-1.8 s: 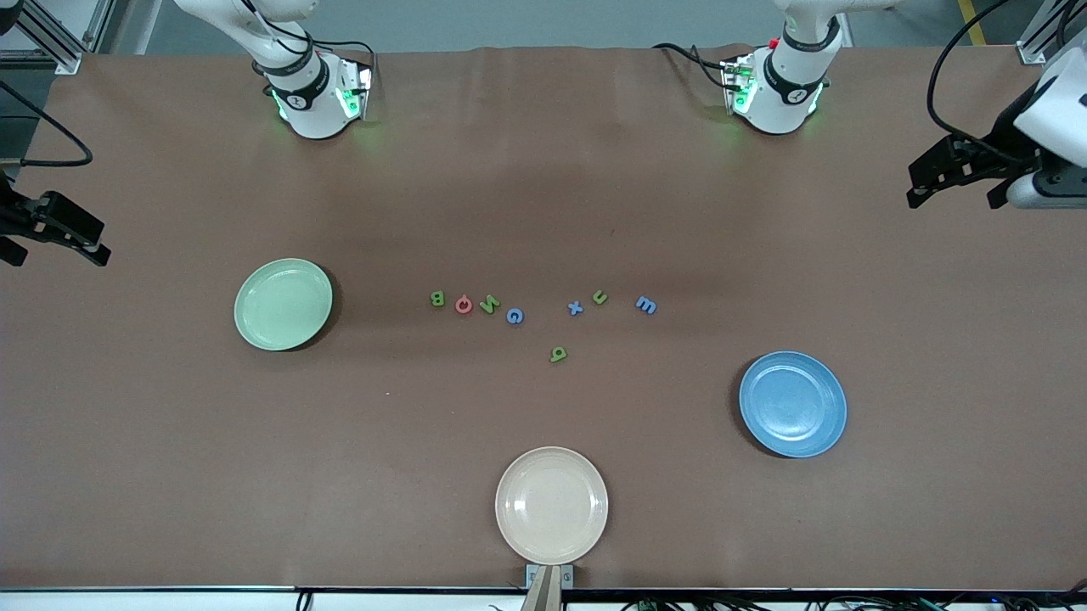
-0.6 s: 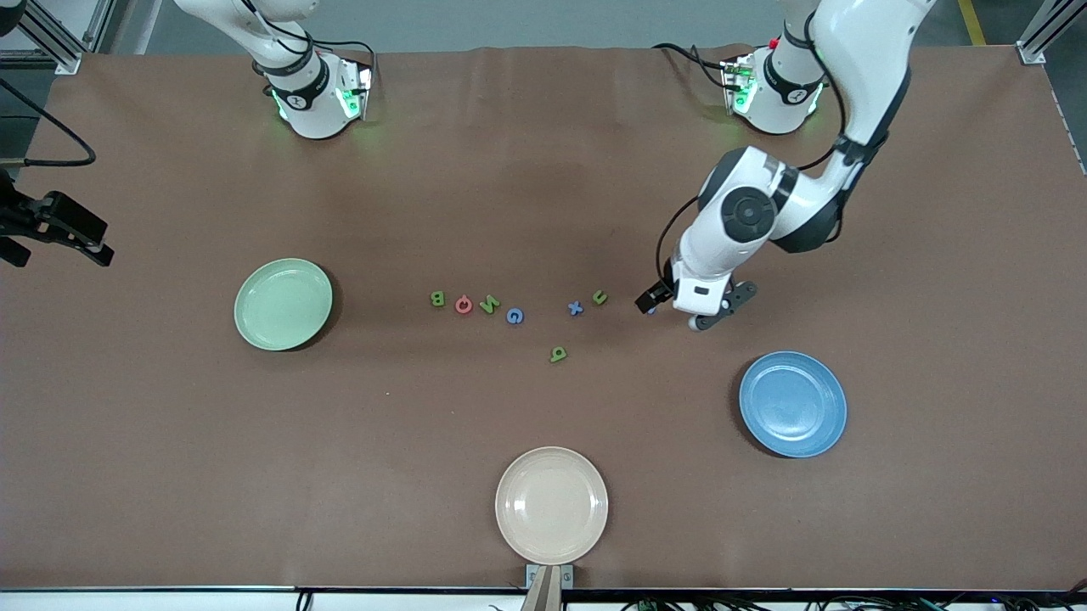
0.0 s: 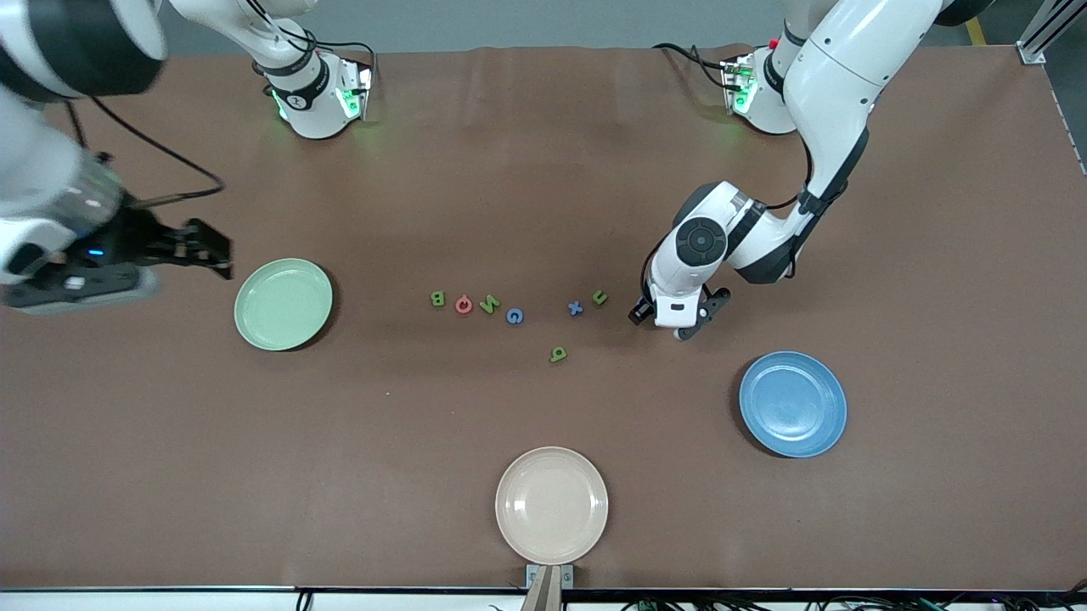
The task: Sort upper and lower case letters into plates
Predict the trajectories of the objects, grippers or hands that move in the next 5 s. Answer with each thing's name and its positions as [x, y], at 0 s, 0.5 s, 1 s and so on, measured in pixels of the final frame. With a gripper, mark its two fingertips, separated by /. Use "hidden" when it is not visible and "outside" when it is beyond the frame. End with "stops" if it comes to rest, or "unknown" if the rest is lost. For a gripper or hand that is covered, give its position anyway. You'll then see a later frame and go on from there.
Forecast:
robot's left gripper: [640, 316]/[663, 293] [640, 318]/[651, 306] [682, 362]/[691, 353] [797, 399]/[807, 391] [793, 400]/[823, 378] [698, 375]/[730, 344] [622, 337]/[648, 304] [593, 311]/[614, 285] [592, 303]/[607, 284] [602, 310]/[609, 300] [658, 364]/[666, 354]
robot's right gripper: [154, 285]/[223, 273] [365, 282]/[421, 268] [469, 296]/[514, 278] [500, 301]/[539, 283] [496, 311]/[532, 293] [498, 321]/[529, 305] [500, 322]/[526, 309] [505, 321]/[523, 312] [508, 321]/[522, 314] [483, 327]/[498, 319] [355, 326]/[371, 315]

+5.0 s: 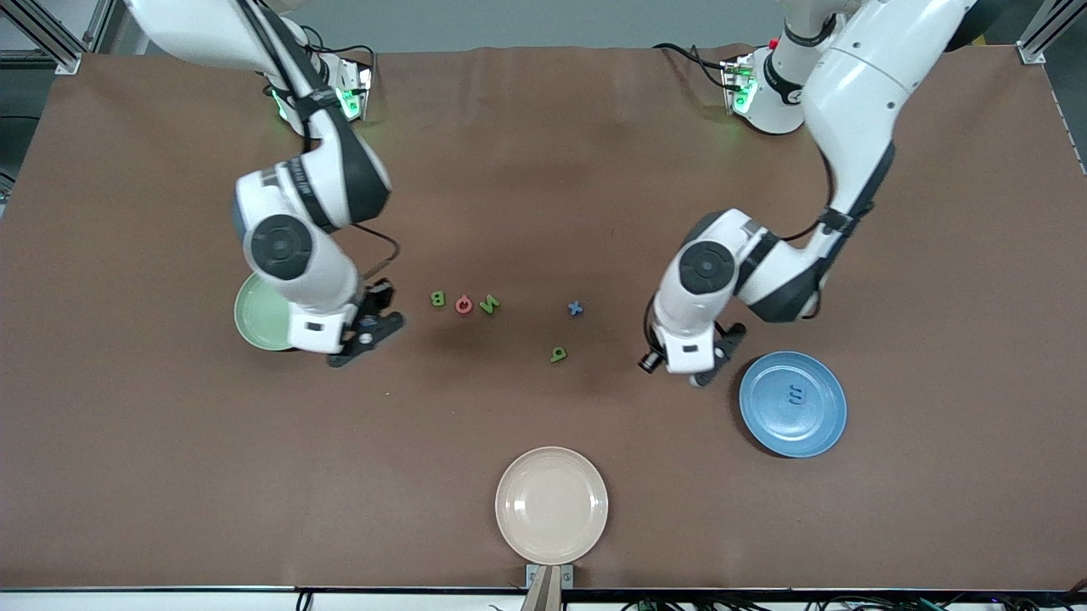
robot's left gripper: [653, 361]/[661, 351] [751, 399]/[760, 390] [772, 407]/[793, 387] [704, 383]/[736, 351] [607, 325]/[632, 303] [569, 308]/[594, 291] [562, 309]/[583, 296] [571, 312]/[584, 303] [584, 335]/[594, 327] [697, 393]/[708, 386] [781, 397]/[793, 391]
robot's right gripper: [363, 326]/[379, 316] [284, 321]/[300, 311] [235, 330]/[250, 319] [261, 316]/[274, 306] [268, 312]/[281, 303] [261, 320]/[288, 301] [263, 327]/[306, 314] [358, 290]/[404, 297] [444, 275]/[484, 292] [465, 287]/[508, 274] [480, 303]/[512, 275]

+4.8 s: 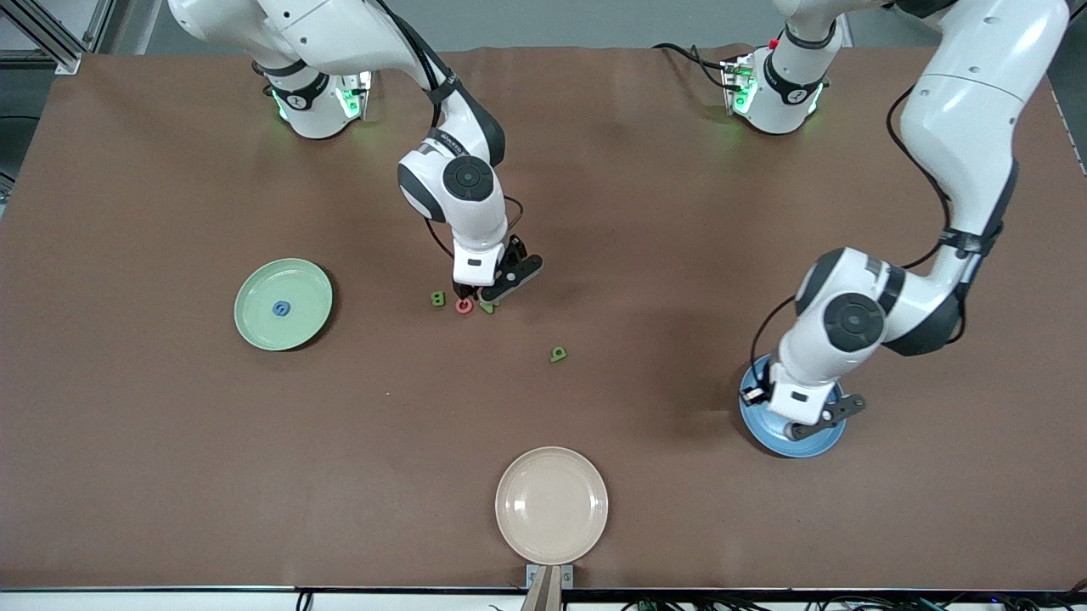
green letter N: [489, 304] hidden hidden hidden hidden [437, 297] hidden hidden [304, 306] [304, 307] hidden
robot's left gripper: [758, 400]/[770, 394] [785, 391]/[808, 380] [708, 390]/[745, 364] [598, 363]/[631, 335] [557, 367]/[584, 340] [547, 366]/[570, 340] [548, 363]/[568, 341] [551, 361]/[564, 346] [553, 362]/[565, 349] [597, 395]/[608, 380] [695, 404]/[708, 389]
robot's right gripper: [476, 296]/[511, 271] [478, 317]/[507, 288] [470, 324]/[496, 297] [481, 319]/[493, 307] [480, 319]/[490, 309] [379, 321]/[394, 312] [298, 318]/[314, 313] [284, 315]/[299, 311] [290, 311]/[310, 305] [298, 308]/[341, 290] [357, 287]/[401, 274]

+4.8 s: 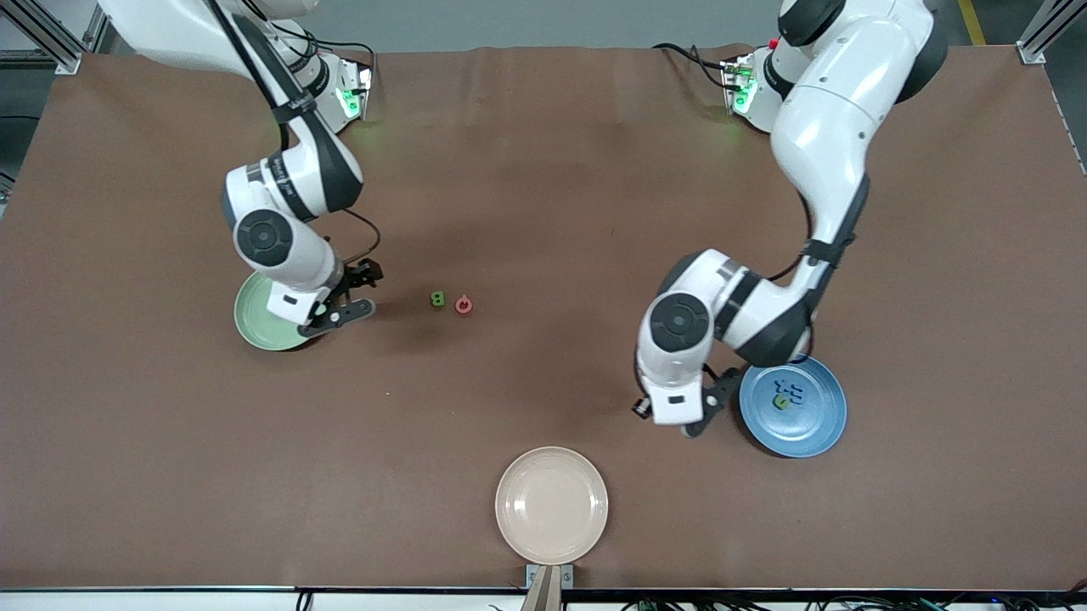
red letter Q: [464, 305] [464, 305] [464, 305] [464, 305] [464, 305] hidden hidden hidden hidden hidden [329, 324]
robot's left gripper: [658, 403]/[670, 388] [752, 402]/[766, 388] [780, 403]/[794, 389] [768, 414]/[800, 381] [776, 403]/[820, 373] [839, 374]/[899, 354] [900, 321]/[970, 306] [934, 248]/[1010, 239] [944, 207]/[1018, 201] stops
robot's right gripper: [329, 299]/[373, 282] [393, 269]/[439, 264] [424, 272]/[468, 275] [443, 278]/[484, 283] [446, 293]/[486, 300] [451, 302]/[478, 307] [451, 303]/[476, 309] [456, 305]/[472, 309] [456, 307]/[472, 310] [405, 314]/[424, 316] [305, 322]/[324, 319]

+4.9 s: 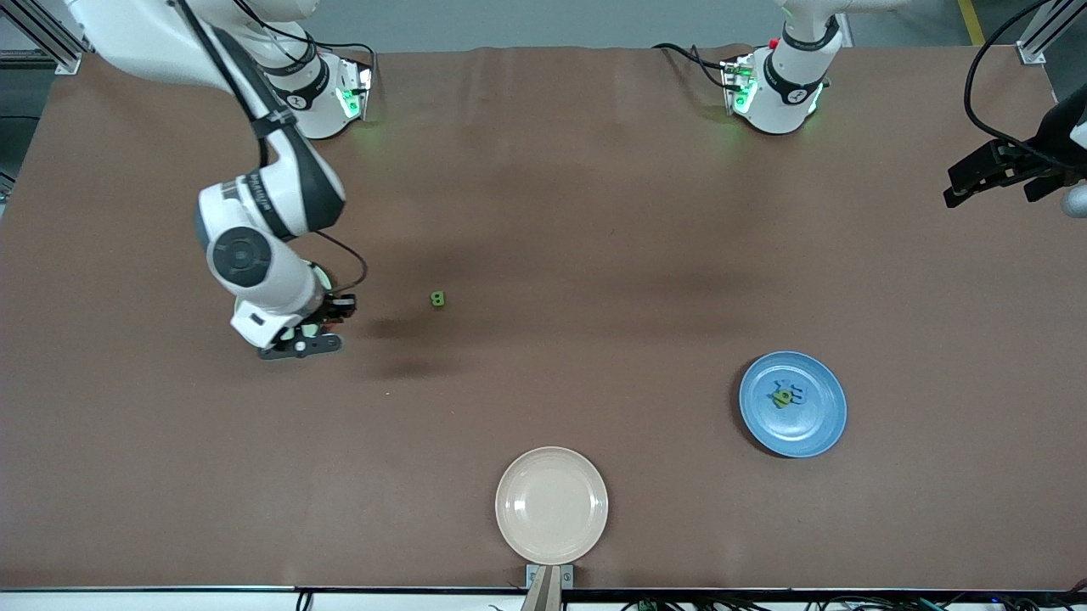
red letter Q: [329, 324] hidden hidden hidden hidden [287, 292] stops
robot's left gripper: [946, 204]/[1020, 198] [959, 210]/[1033, 203] [969, 211]/[1044, 203] [972, 214]/[1045, 205] [972, 214]/[1046, 205] [969, 214]/[1043, 206] [956, 214]/[1030, 207] [927, 213]/[1001, 210] stops
robot's right gripper: [320, 321]/[339, 318] [286, 309]/[303, 304] [270, 295]/[286, 289] [264, 296]/[298, 283] [309, 286]/[352, 271] [389, 275]/[432, 262] [411, 292]/[447, 279] [419, 298]/[454, 288] [415, 301]/[447, 292] [428, 302]/[452, 295] [434, 301]/[446, 297]

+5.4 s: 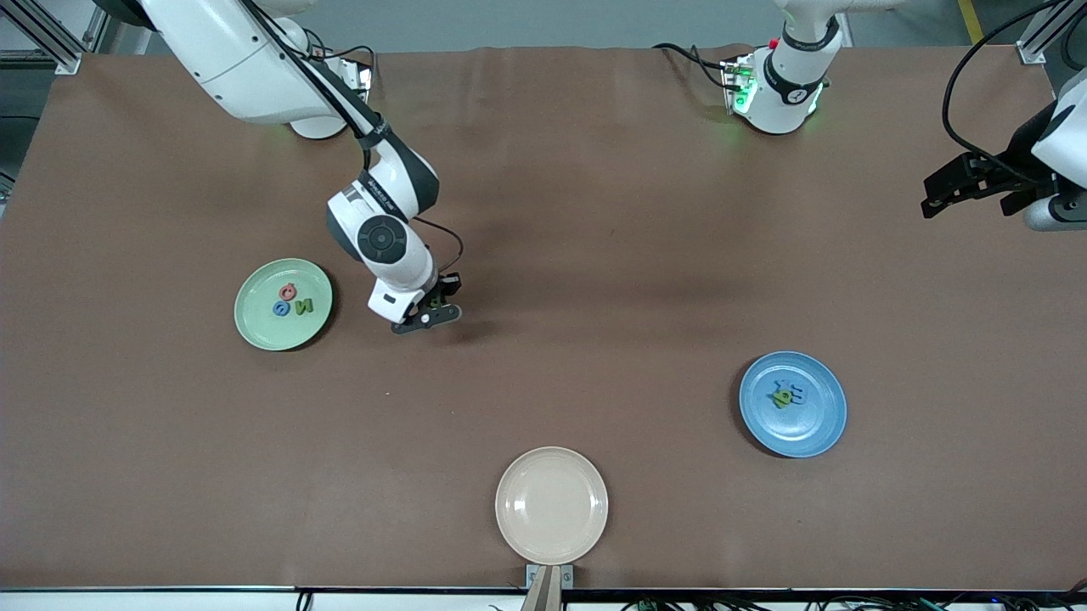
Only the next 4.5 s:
green letter B: [438, 299] hidden hidden [311, 290] stops
robot's right gripper: [426, 302]/[439, 299] [326, 306]/[340, 300] [264, 293]/[276, 286] [302, 291]/[313, 284] [284, 291]/[313, 276] [203, 270]/[255, 256] [81, 243]/[148, 245] [33, 246]/[103, 250] [20, 244]/[90, 251] [23, 244]/[91, 250]

